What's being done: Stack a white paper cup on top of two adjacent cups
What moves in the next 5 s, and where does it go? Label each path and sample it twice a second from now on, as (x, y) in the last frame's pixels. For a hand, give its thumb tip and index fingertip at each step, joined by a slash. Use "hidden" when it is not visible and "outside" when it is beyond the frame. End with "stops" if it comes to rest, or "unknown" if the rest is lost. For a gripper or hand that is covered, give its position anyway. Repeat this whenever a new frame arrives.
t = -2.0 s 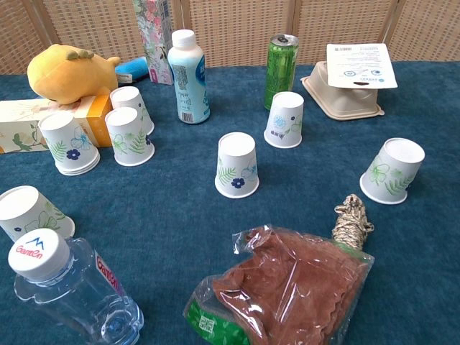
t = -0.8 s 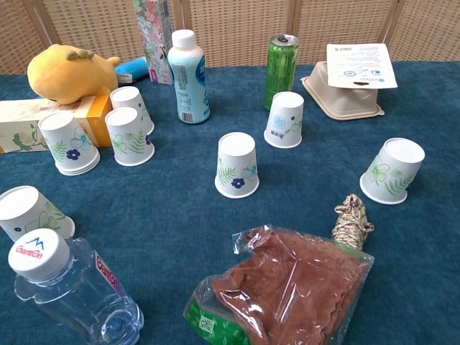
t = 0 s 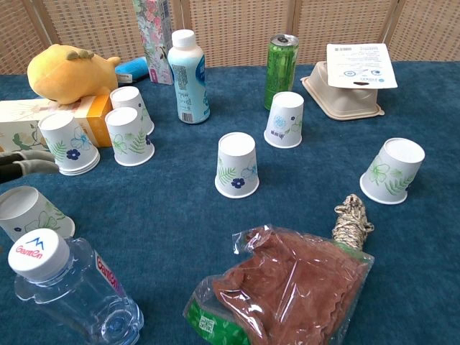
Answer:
white floral paper cup: (36, 217) (39, 211) (83, 171) (132, 154) (162, 150) (178, 149) (189, 154) (193, 157) stops
left robot hand: (0, 248)/(57, 169) (31, 228)/(60, 187) (77, 186)/(101, 140) (128, 166)/(150, 126) (160, 160)/(179, 125) (177, 159)/(194, 124) (183, 161)/(202, 117) (166, 158)/(190, 101) (86, 139)/(122, 66) outside outside

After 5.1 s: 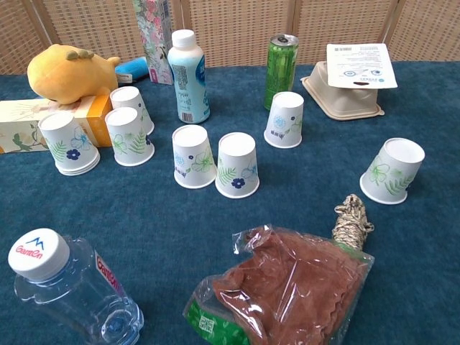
white floral paper cup: (392, 172) (392, 172) (392, 172) (392, 172) (392, 172) (389, 169) (363, 133) (301, 95) (231, 91) (239, 105) (224, 109)
right robot hand: outside outside (459, 185)/(418, 112) (420, 188)/(386, 126) (411, 177)/(391, 141) (407, 173)/(388, 139) (383, 136)/(363, 98) (319, 96)/(300, 54) (244, 91)/(226, 51) (249, 105)/(231, 68) (231, 109)/(213, 72)

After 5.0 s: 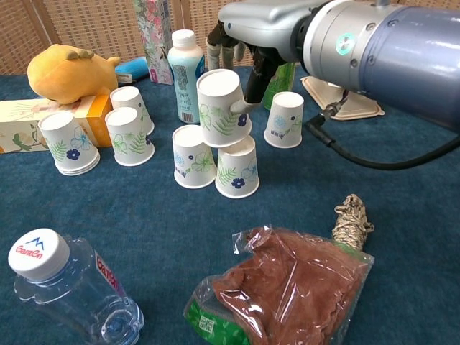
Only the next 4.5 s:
right robot hand: (231, 109)/(213, 72) (228, 107)/(211, 72) (227, 113)/(210, 76) (231, 118)/(205, 73) (242, 86)/(211, 25) (302, 51)/(292, 4) (397, 30)/(391, 1) (451, 14)/(443, 4) outside outside

